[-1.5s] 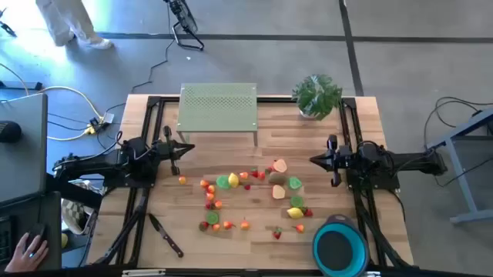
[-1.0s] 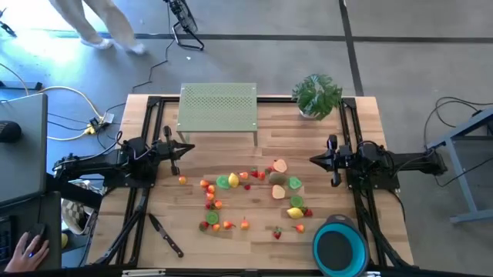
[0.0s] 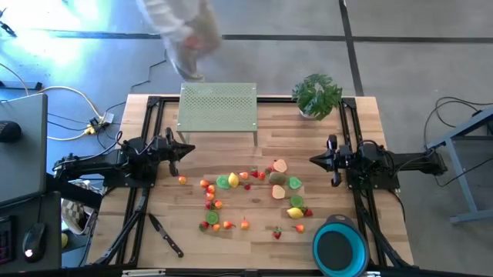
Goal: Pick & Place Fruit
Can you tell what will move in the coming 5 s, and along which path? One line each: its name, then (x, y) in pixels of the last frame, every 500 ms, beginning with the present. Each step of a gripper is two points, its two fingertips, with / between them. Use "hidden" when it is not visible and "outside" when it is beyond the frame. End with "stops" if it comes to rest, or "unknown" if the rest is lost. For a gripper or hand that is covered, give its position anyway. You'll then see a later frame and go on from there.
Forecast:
robot's left gripper: (195, 148)/(195, 149) (195, 148)/(195, 149) (195, 148)/(195, 149) (195, 147)/(195, 147) (194, 146)/(194, 146) (191, 142)/(191, 142) (195, 141)/(195, 141) (203, 142)/(203, 142) stops
robot's right gripper: (309, 160)/(309, 160) (309, 159)/(309, 159) (310, 159)/(310, 159) (310, 159)/(310, 159) (312, 155)/(312, 155) (314, 151)/(314, 151) (307, 149)/(307, 149) (302, 147)/(302, 147) (303, 154)/(303, 154) (302, 161)/(302, 161) (317, 179)/(317, 179)

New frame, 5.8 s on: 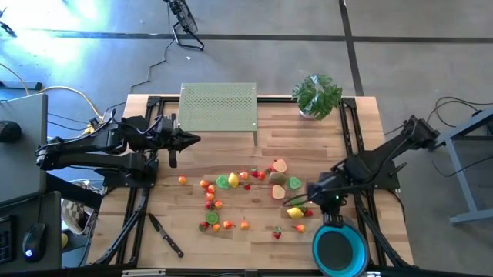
blue and grey colander: (340, 248) (340, 248) (340, 248) (340, 248) (340, 248) (340, 248) (338, 247) (326, 241) (314, 234) (301, 222) (282, 192)
robot's right gripper: (324, 214)/(324, 214) (324, 217)/(324, 217) (325, 225)/(323, 215) (326, 231)/(323, 215) (326, 232)/(323, 217) (327, 233)/(325, 220) (327, 228)/(326, 223) (329, 224)/(329, 223) (328, 220)/(328, 220) (314, 203)/(314, 203) (290, 180)/(290, 180)

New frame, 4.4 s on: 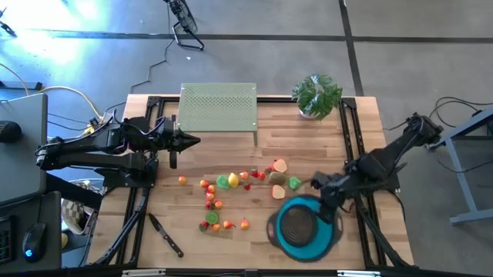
blue and grey colander: (304, 229) (285, 198) (267, 168) (263, 147) (260, 126) (258, 122) (257, 123) (261, 138) (264, 146) (267, 152) (268, 156)
robot's left gripper: (202, 141)/(202, 141) (202, 141)/(202, 141) (202, 141)/(202, 141) (202, 141)/(202, 141) (202, 140)/(202, 140) (202, 137)/(202, 137) (202, 137)/(202, 138) (206, 141)/(206, 141) (214, 157)/(214, 157) (219, 164)/(219, 164) (225, 162)/(225, 167)
robot's right gripper: (318, 208)/(318, 208) (294, 184)/(294, 184) (284, 164)/(284, 164) (277, 147)/(277, 147) (274, 130)/(275, 130) (265, 115)/(265, 115) (275, 129)/(275, 129) (279, 142)/(279, 142) (280, 145)/(280, 145) (286, 152)/(286, 152) (287, 156)/(288, 156)

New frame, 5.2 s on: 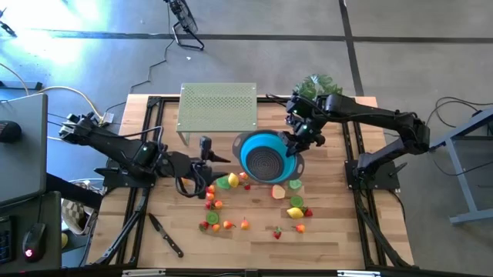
blue and grey colander: (268, 157) (270, 160) (264, 165) (261, 170) (261, 176) (260, 180) (258, 180) (254, 176) (253, 174) (249, 158) (236, 126)
robot's left gripper: (231, 162)/(230, 173) (241, 172)/(238, 184) (242, 174)/(239, 187) (240, 177)/(237, 189) (242, 186)/(239, 192) (240, 195)/(239, 197) (239, 198)/(238, 199) (238, 196)/(237, 197) (238, 194)/(238, 195) (236, 184)/(236, 184) (227, 146)/(227, 147)
robot's right gripper: (287, 156)/(288, 156) (291, 159)/(291, 159) (289, 165)/(290, 165) (281, 169)/(281, 169) (282, 174)/(282, 174) (280, 179)/(280, 179) (275, 177)/(277, 177) (271, 175)/(279, 176) (276, 157)/(283, 161) (296, 142)/(300, 145) (303, 123)/(305, 123)

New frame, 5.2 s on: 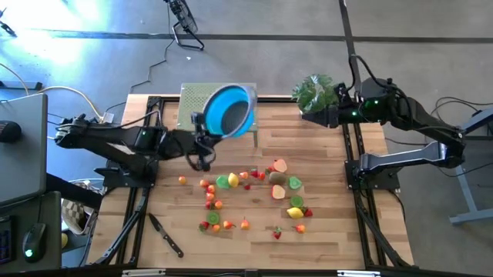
blue and grey colander: (230, 111) (213, 90) (196, 82) (198, 81) (195, 80) (191, 77) (185, 66) (180, 55) (175, 50) (173, 49) (190, 64)
robot's left gripper: (224, 134)/(224, 135) (214, 109)/(214, 110) (201, 103)/(201, 104) (199, 101)/(199, 101) (202, 101)/(202, 101) (198, 94)/(198, 95) (194, 79)/(194, 79) (199, 70)/(200, 71) (200, 72)/(200, 73) (190, 68)/(190, 69) (211, 89)/(212, 90)
robot's right gripper: (302, 116)/(304, 115) (301, 107)/(305, 104) (293, 107)/(299, 103) (288, 107)/(295, 102) (288, 106)/(295, 101) (289, 103)/(297, 99) stops

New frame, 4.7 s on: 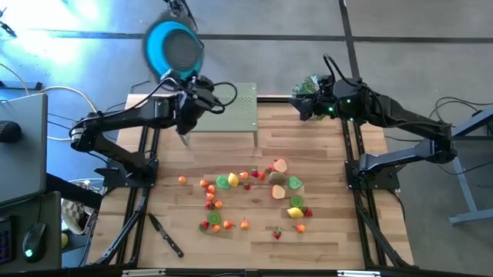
blue and grey colander: (173, 48) (201, 74) (201, 79) (200, 84) stops
robot's left gripper: (197, 71)/(198, 72) (210, 96)/(210, 96) (203, 102)/(203, 103) (206, 105)/(206, 106) (206, 105)/(206, 107) (204, 102)/(207, 109) (210, 96)/(215, 105) (217, 94)/(222, 102) (232, 123)/(232, 126) (218, 154)/(218, 155) (196, 177)/(195, 177)
robot's right gripper: (289, 100)/(296, 97) (289, 100)/(296, 97) (289, 99)/(296, 97) (289, 100)/(296, 97) (289, 100)/(296, 97) (289, 100)/(296, 97) (289, 100)/(296, 97) (288, 102)/(295, 98) (287, 106)/(293, 102) (284, 118)/(288, 113) (284, 122)/(286, 116)

